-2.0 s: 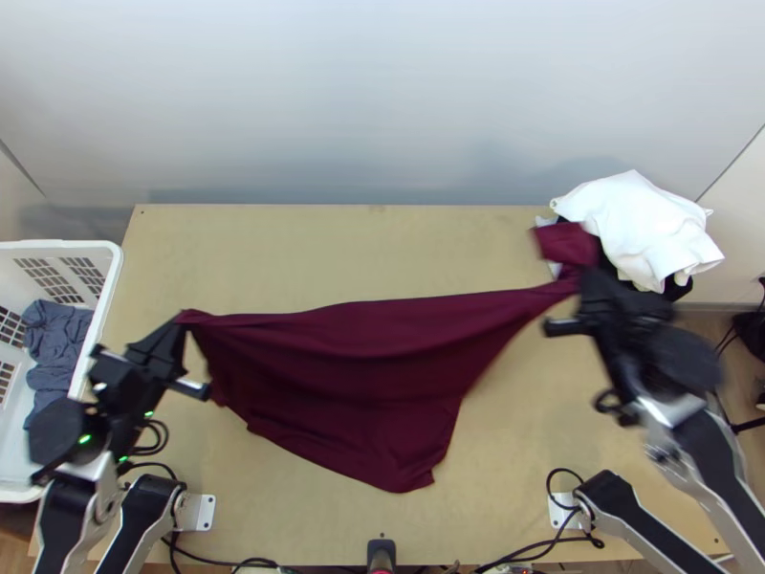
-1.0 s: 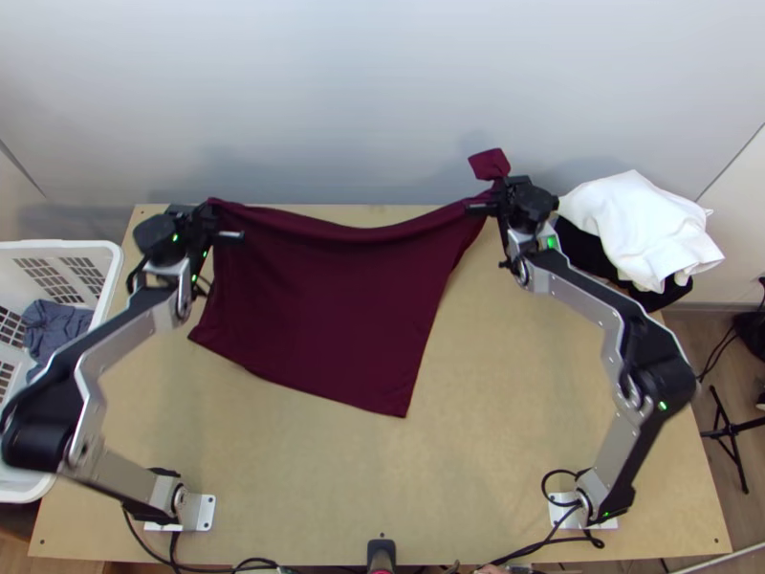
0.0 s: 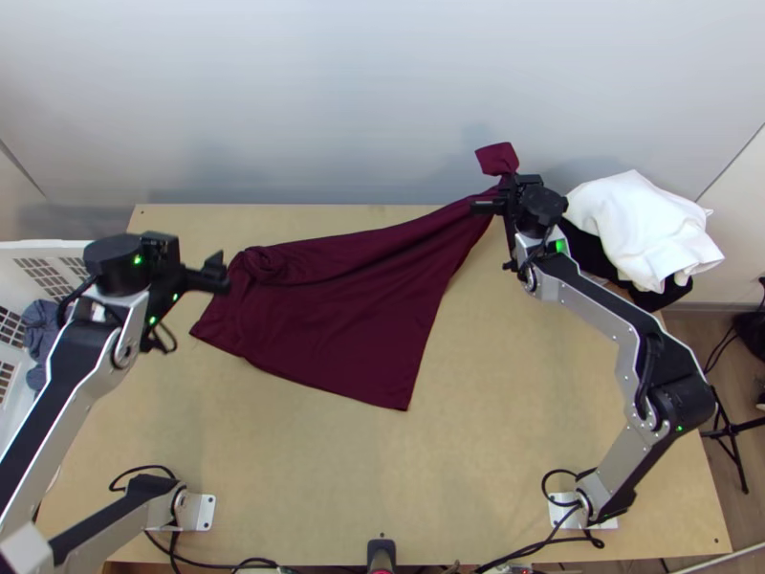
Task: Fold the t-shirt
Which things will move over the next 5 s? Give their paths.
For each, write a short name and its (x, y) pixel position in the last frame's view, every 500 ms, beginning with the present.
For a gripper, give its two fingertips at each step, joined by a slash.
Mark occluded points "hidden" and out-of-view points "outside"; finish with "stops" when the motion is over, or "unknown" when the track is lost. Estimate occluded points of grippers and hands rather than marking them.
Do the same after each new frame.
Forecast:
maroon t-shirt: (349, 301) (349, 304) (350, 303) (351, 303) (353, 302) (355, 301) (355, 300) (401, 272) (398, 244) (402, 203) (398, 242)
robot's left gripper: (176, 241)/(224, 252) (261, 320)/(294, 356) (354, 369)/(368, 413) (387, 392)/(390, 434) (407, 388)/(407, 427) (404, 380)/(404, 418) (401, 404)/(401, 404) (375, 302)/(375, 302) (241, 197)/(241, 197) (80, 105)/(80, 105) outside
robot's right gripper: (513, 170)/(515, 170) (513, 184)/(515, 184) (518, 194)/(520, 194) (527, 189)/(528, 189) (537, 187)/(539, 187) (539, 182)/(540, 182) (538, 177)/(540, 178) (573, 164)/(575, 165) (606, 149)/(608, 149) (718, 94)/(720, 95) outside

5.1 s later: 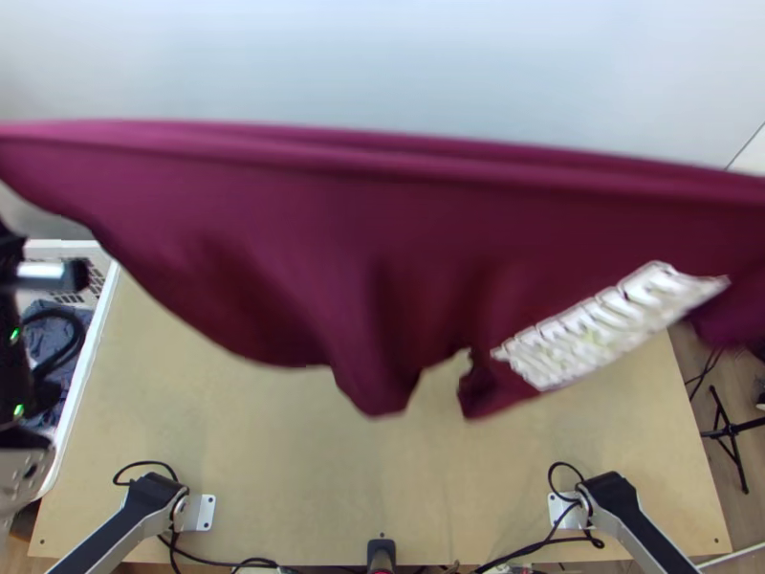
maroon t-shirt: (397, 254) (412, 344) (405, 327) (399, 304) (398, 277) (401, 279) (404, 291) (405, 300) (407, 310) stops
robot's left gripper: outside outside (80, 194)/(80, 194) (189, 171)/(189, 171) (218, 140)/(218, 140) (232, 177)/(232, 177) (232, 207)/(232, 207) (228, 228)/(228, 228) (232, 245)/(256, 257) (221, 262)/(257, 274) (221, 335)/(253, 353)
robot's right gripper: outside outside (753, 181)/(755, 181) (599, 166)/(601, 166) (549, 130)/(550, 130) (537, 146)/(538, 146) (550, 197)/(552, 197) (547, 248)/(548, 248) (520, 273)/(559, 269) (501, 305)/(546, 293) (495, 378)/(534, 356)

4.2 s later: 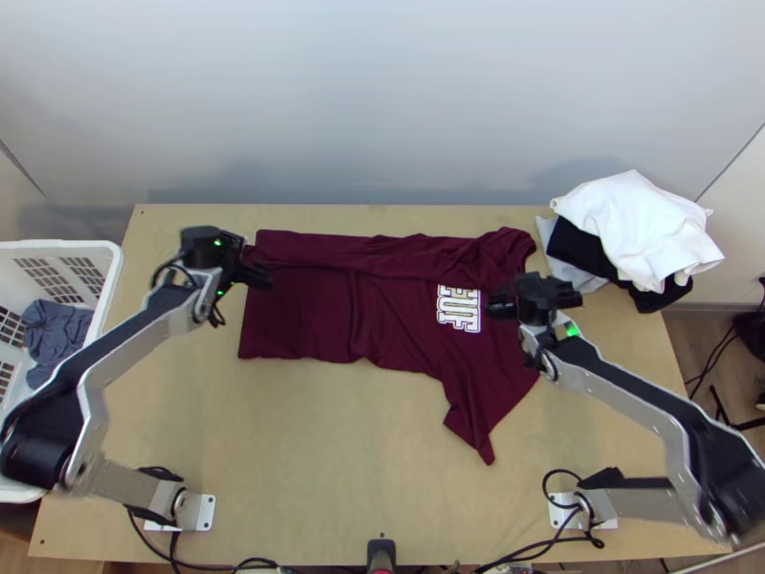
maroon t-shirt: (408, 313) (408, 313) (408, 313) (408, 313) (408, 313) (409, 313) (409, 313) (409, 313) (409, 312) (412, 304) (415, 292)
robot's left gripper: (228, 246)/(261, 259) (217, 289)/(253, 304) (225, 351)/(255, 369) (229, 356)/(259, 369) (243, 355)/(267, 364) (261, 352)/(261, 352) (262, 344)/(262, 344) (261, 339)/(261, 339) (258, 334)/(258, 334) (254, 322)/(254, 322) (243, 268)/(243, 268)
robot's right gripper: (507, 281)/(551, 274) (499, 330)/(543, 316) (496, 399)/(532, 374) (498, 416)/(533, 389) (499, 424)/(533, 396) (493, 448)/(522, 415) (480, 465)/(501, 427) (480, 470)/(498, 431) (485, 465)/(496, 438) (480, 419)/(480, 419) (510, 308)/(511, 308)

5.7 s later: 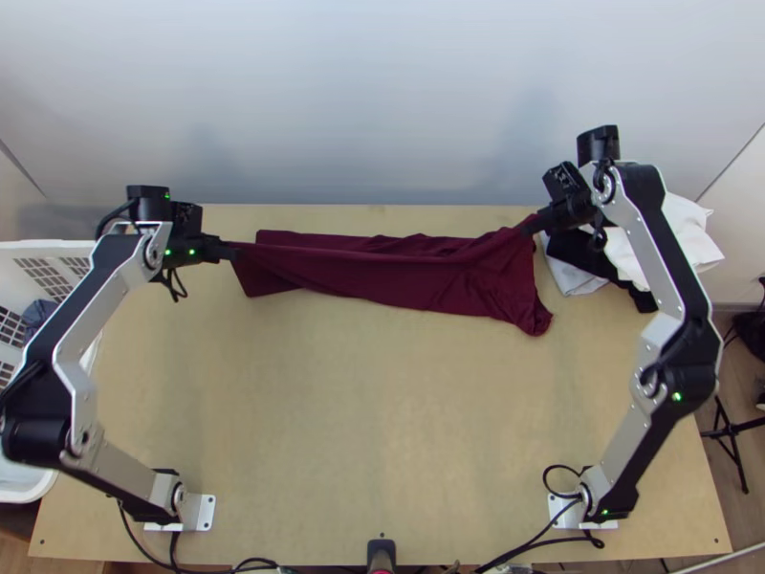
maroon t-shirt: (409, 274) (406, 274) (406, 274) (407, 274) (408, 274) (410, 273) (411, 268) (430, 269) (459, 269) (470, 273) (478, 276)
robot's left gripper: (223, 245)/(223, 245) (233, 244)/(233, 244) (215, 238)/(248, 234) (227, 259)/(259, 252) (248, 257)/(277, 250) (283, 254)/(283, 254) (280, 216)/(280, 216) (338, 203)/(338, 203) (439, 213)/(439, 214) (517, 238)/(517, 238) (504, 222)/(534, 247)
robot's right gripper: (541, 223)/(542, 223) (529, 228)/(530, 228) (514, 219)/(550, 211) (525, 195)/(574, 187) (527, 225)/(580, 214) (529, 244)/(581, 238) (528, 261)/(578, 257) (544, 293)/(594, 293) (554, 327)/(601, 331) (558, 348)/(601, 358) (552, 352)/(592, 362)

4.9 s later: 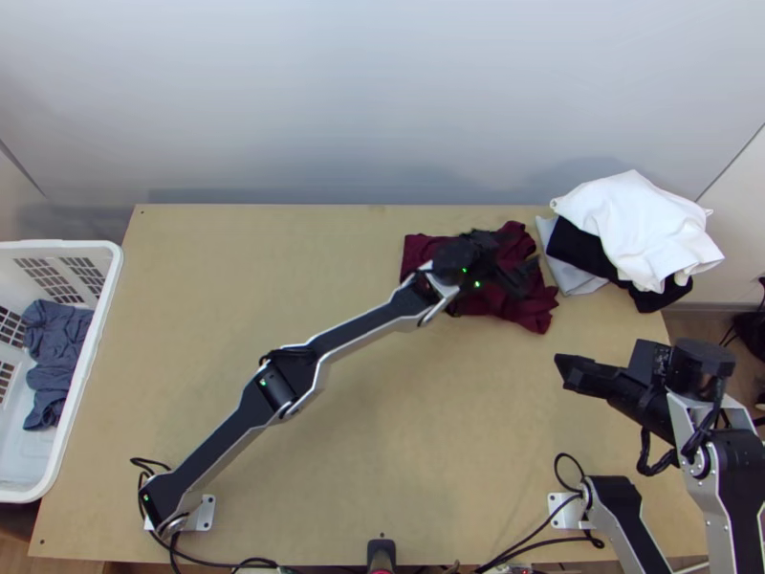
maroon t-shirt: (478, 276) (477, 276) (476, 276) (475, 275) (462, 267) (486, 211) (586, 139) (637, 179) (652, 229) (657, 229) (660, 238)
robot's left gripper: (517, 232)/(546, 258) (442, 223)/(468, 243) (406, 235)/(431, 253) (322, 211)/(353, 225) (278, 223)/(311, 235) (229, 238)/(264, 247) (204, 252)/(240, 259) (218, 261)/(253, 270) (228, 267)/(264, 278) (218, 275)/(255, 284) (178, 288)/(219, 289)
robot's right gripper: (554, 354)/(595, 364) (540, 345)/(580, 352) (523, 334)/(559, 347) (505, 290)/(536, 307) (483, 277)/(497, 283) (490, 198)/(494, 200) (605, 93)/(609, 97) (694, 182)/(698, 186) (688, 267)/(692, 270) (703, 210)/(737, 240) (629, 268)/(674, 283)

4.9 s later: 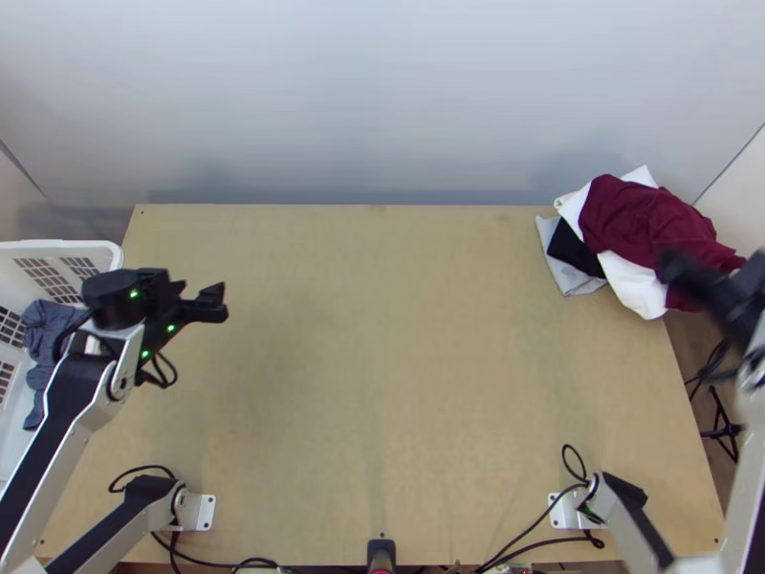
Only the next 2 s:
robot's left gripper: (185, 281)/(226, 284) (166, 314)/(208, 315) (164, 340)/(205, 343) (165, 342)/(209, 346) (170, 346)/(213, 350)
robot's right gripper: (659, 245)/(702, 266) (554, 341)/(599, 334) (542, 344)/(585, 331) (540, 350)/(582, 339) (540, 350)/(584, 340)

